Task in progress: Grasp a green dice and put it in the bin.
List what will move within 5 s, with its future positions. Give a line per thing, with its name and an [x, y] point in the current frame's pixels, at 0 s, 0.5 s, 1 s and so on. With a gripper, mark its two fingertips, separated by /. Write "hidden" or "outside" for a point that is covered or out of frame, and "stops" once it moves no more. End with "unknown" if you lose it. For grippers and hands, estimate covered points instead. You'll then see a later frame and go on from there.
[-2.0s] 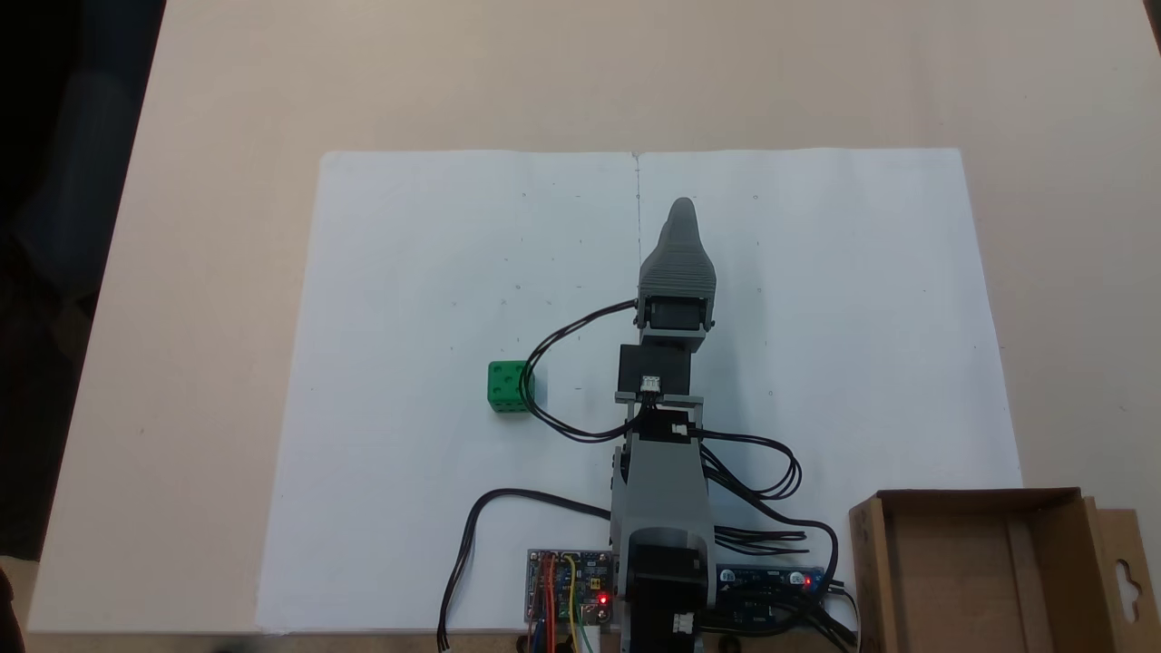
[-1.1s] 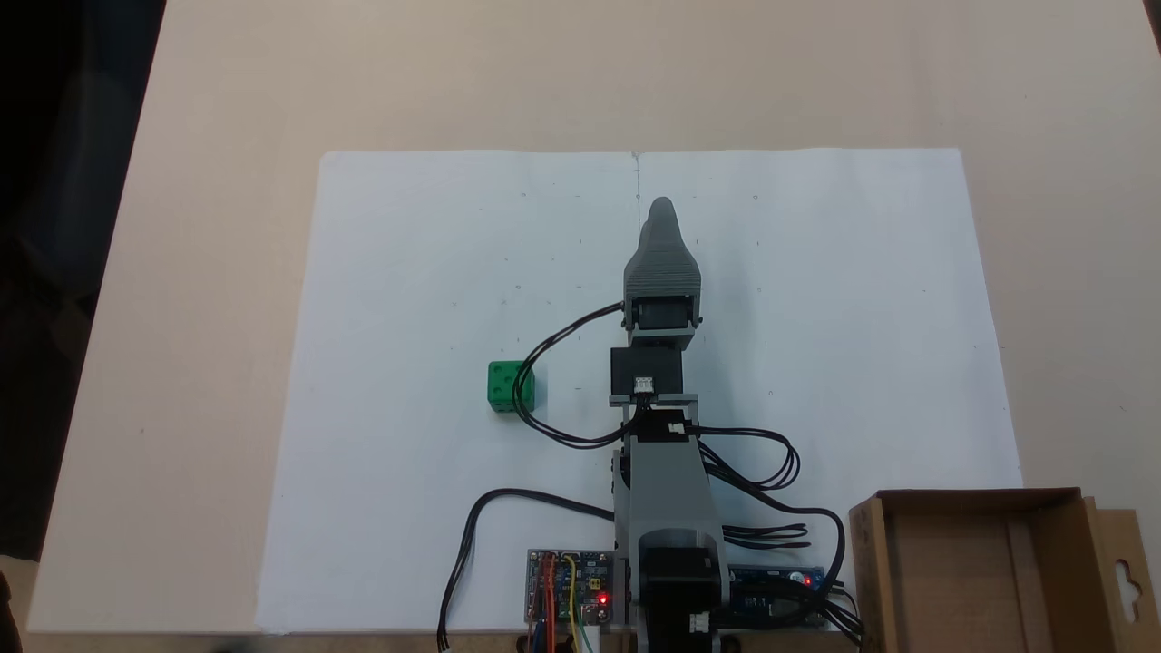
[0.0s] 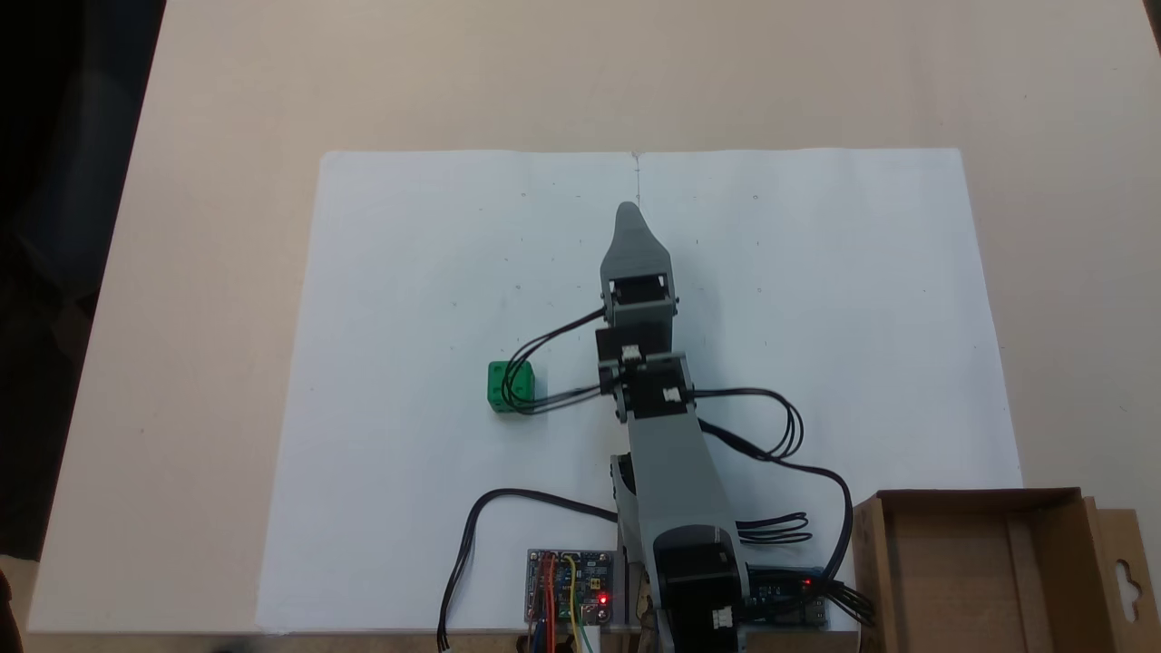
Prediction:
grey robot gripper: [628, 205]/[629, 216] [599, 229]/[600, 241] [591, 334]/[593, 352] [608, 363]/[608, 380] [593, 364]/[592, 383] [574, 360]/[575, 388] [551, 358]/[553, 396] [528, 361]/[528, 405] [519, 362]/[519, 407] stops

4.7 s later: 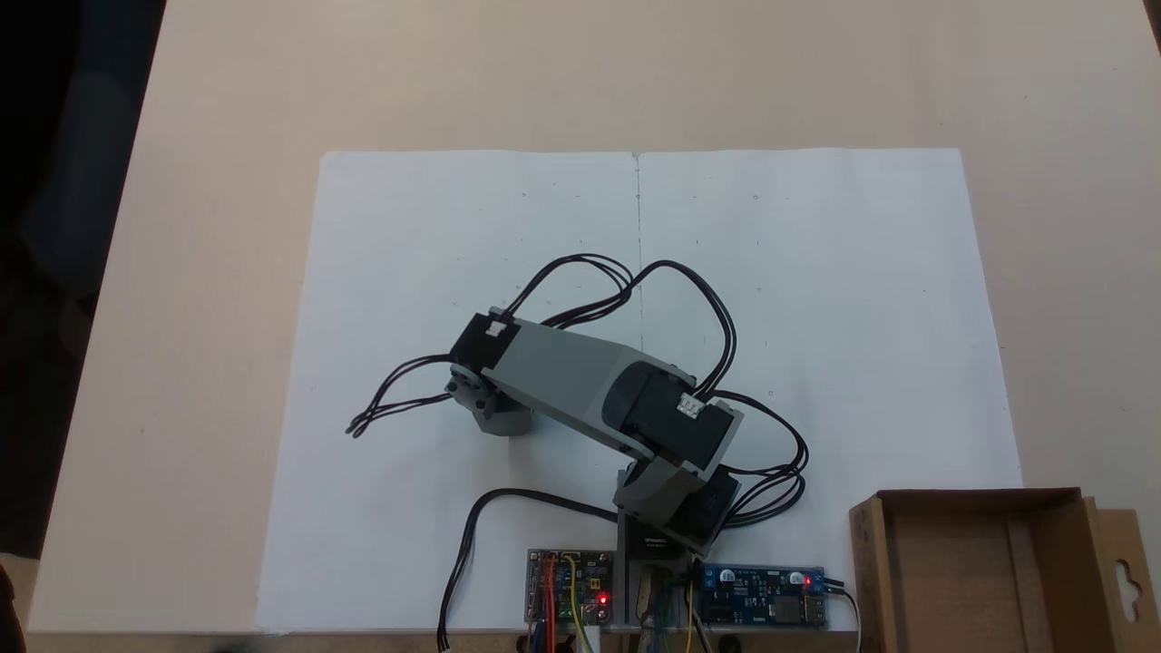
grey robot gripper: [512, 363]/[513, 408] [510, 363]/[512, 408] [510, 363]/[512, 408] [510, 362]/[512, 408] [510, 362]/[512, 408] [511, 365]/[512, 408] [512, 367]/[512, 407] [542, 337]/[546, 375] [717, 297]/[714, 329] [1039, 314]/[1001, 330] [1046, 386]/[995, 398]

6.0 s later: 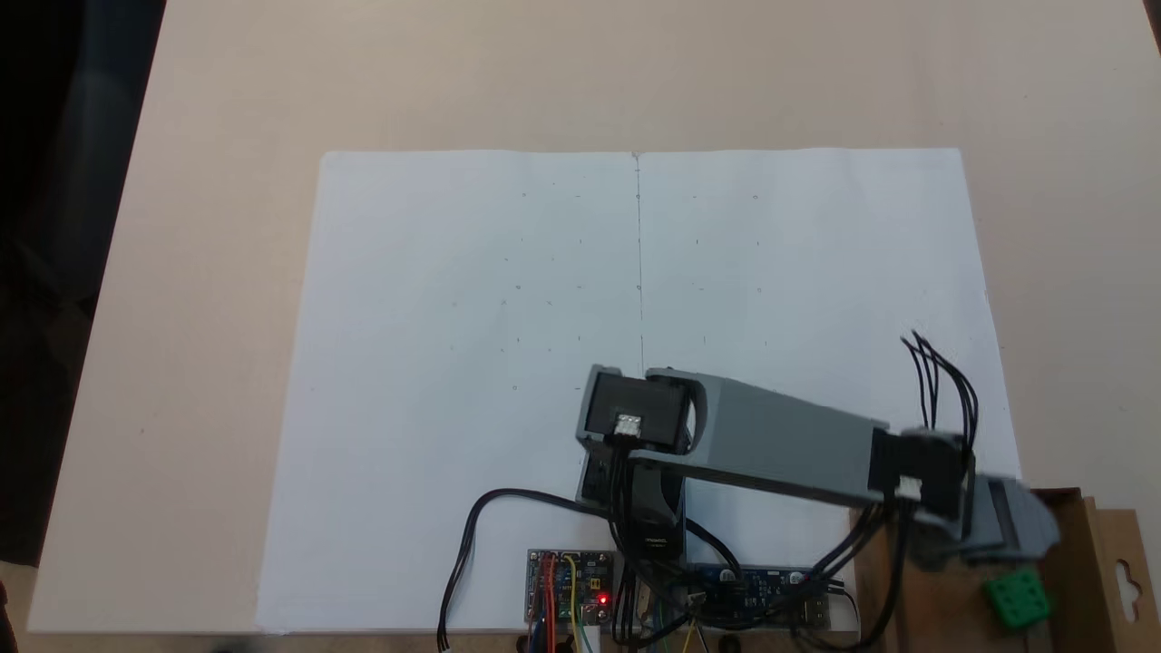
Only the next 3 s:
grey robot gripper: [1059, 531]/[981, 533] [922, 325]/[878, 342] [786, 118]/[775, 151] [703, 202]/[699, 219] [669, 228]/[669, 239] [667, 215]/[667, 226] [666, 202]/[666, 213]

